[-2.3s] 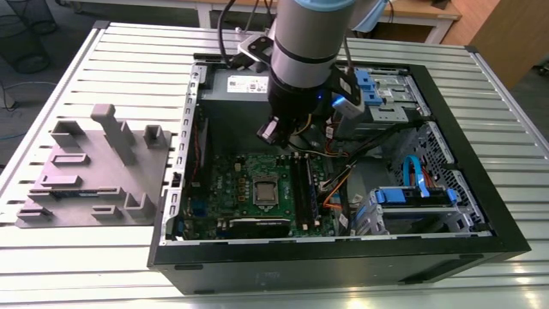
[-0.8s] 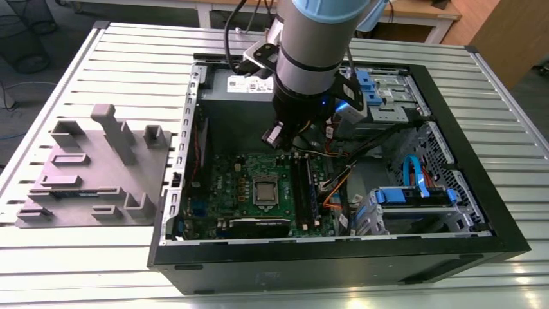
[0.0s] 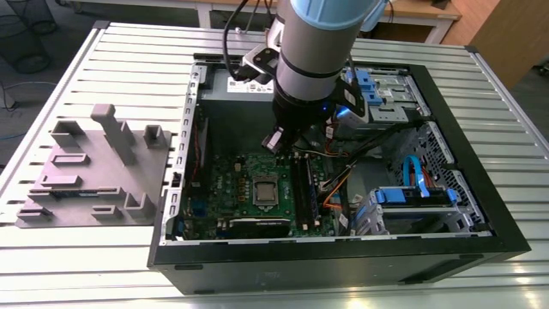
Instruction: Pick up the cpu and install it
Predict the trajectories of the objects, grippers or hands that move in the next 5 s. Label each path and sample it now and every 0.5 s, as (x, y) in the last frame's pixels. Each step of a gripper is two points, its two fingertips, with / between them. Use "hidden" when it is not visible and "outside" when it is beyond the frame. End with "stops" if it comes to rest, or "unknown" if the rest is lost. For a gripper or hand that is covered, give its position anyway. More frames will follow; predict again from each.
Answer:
gripper: (288, 154)/(288, 155) (289, 159)/(288, 159) (289, 165)/(289, 165) (290, 171)/(289, 172) (290, 174)/(289, 174) (290, 177)/(290, 178) (290, 177)/(290, 178) stops

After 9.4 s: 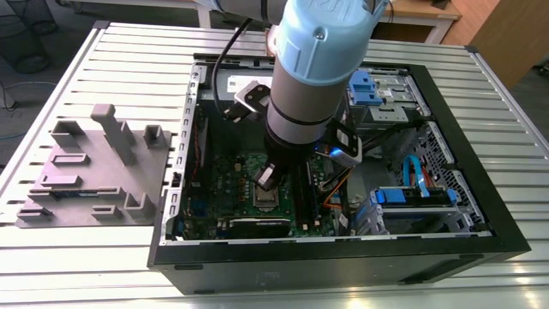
gripper: (283, 184)/(283, 185) (283, 185)/(283, 185) (283, 187)/(283, 188) (283, 188)/(283, 189) (283, 190)/(283, 191) (283, 193)/(283, 194) (283, 195)/(283, 196) stops

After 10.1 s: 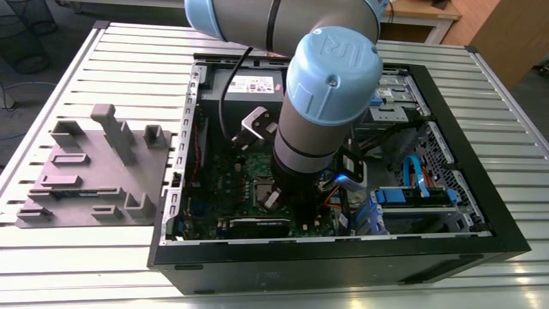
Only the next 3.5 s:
gripper: (288, 203)/(288, 204) (290, 205)/(289, 206) (290, 206)/(290, 206) (290, 204)/(290, 205) (291, 201)/(290, 201) (292, 196)/(291, 197) (292, 195)/(291, 196) (276, 188)/(276, 188)

